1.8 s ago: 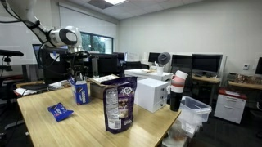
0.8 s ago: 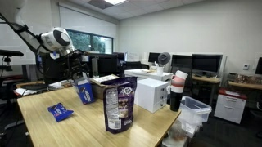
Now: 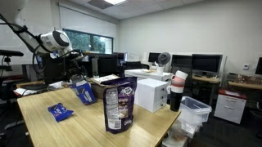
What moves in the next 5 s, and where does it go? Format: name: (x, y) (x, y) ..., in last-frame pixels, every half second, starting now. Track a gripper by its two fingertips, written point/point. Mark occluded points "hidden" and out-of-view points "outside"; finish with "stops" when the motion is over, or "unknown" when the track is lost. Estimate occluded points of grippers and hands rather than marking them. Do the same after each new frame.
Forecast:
gripper: (85, 82)/(72, 86) (84, 82)/(69, 85) (84, 83)/(70, 85) (86, 80)/(72, 82) (88, 76)/(74, 79) (89, 72)/(75, 75) (87, 75)/(73, 78) (82, 79)/(74, 80) (82, 79)/(75, 81) (81, 80)/(79, 81) (82, 81)/(82, 81)

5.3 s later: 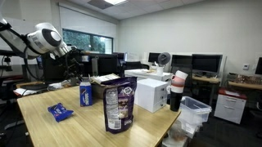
gripper: (82, 80)/(82, 81) (80, 80)/(79, 80) (77, 81)/(77, 81) (78, 82)/(78, 82) (77, 86)/(77, 86) (77, 86)/(77, 87) (77, 87)/(77, 88) (81, 82)/(79, 85) (84, 73)/(80, 81) (84, 70)/(78, 80) (85, 73)/(76, 80)

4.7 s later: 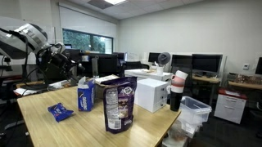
gripper: (84, 70)/(78, 79) (84, 76)/(74, 82) (86, 81)/(72, 86) (88, 81)/(73, 86) (76, 87)/(58, 89) (72, 86)/(54, 89) (70, 90)/(52, 93) (71, 95)/(53, 99) (71, 99)/(54, 104) (70, 104)/(53, 109) (70, 105)/(53, 110)

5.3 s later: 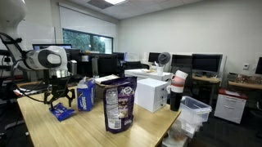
blue snack packet: (61, 112) (64, 111) (65, 106) (68, 97) (69, 86) (71, 76) (77, 71) (82, 70) (85, 72) (86, 74) (88, 75)
gripper: (69, 107)/(53, 111) (68, 108)/(58, 111) (68, 106)/(66, 106) (72, 98)/(71, 98) (74, 87)/(74, 87) (78, 77)/(77, 77) (84, 71)/(84, 71) (90, 69)/(89, 69) (91, 71)/(91, 71) (94, 71)/(93, 71) (95, 71)/(94, 71)

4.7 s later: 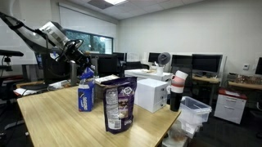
blue snack packet: (87, 74) (88, 76) (87, 77) (87, 78) (85, 79) (85, 80) (84, 82) (84, 84) (83, 86) hidden hidden
gripper: (94, 71)/(94, 71) (95, 71)/(95, 71) (94, 72)/(94, 72) (93, 73)/(93, 74) (91, 74)/(91, 75) (91, 76)/(90, 76) (91, 76)/(88, 79) (91, 75)/(84, 81) (89, 75)/(83, 82) (87, 73)/(83, 80) (84, 73)/(82, 80)

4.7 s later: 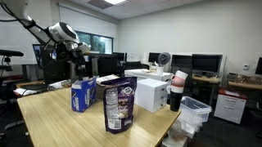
gripper: (85, 73)/(82, 80) (84, 72)/(82, 79) (82, 70)/(82, 77) (77, 77)/(78, 83) (77, 84)/(76, 86) (74, 86)/(74, 86) (74, 87)/(73, 87) (76, 87)/(76, 87) (78, 88)/(78, 88) (81, 87)/(81, 87) (82, 85)/(82, 85)

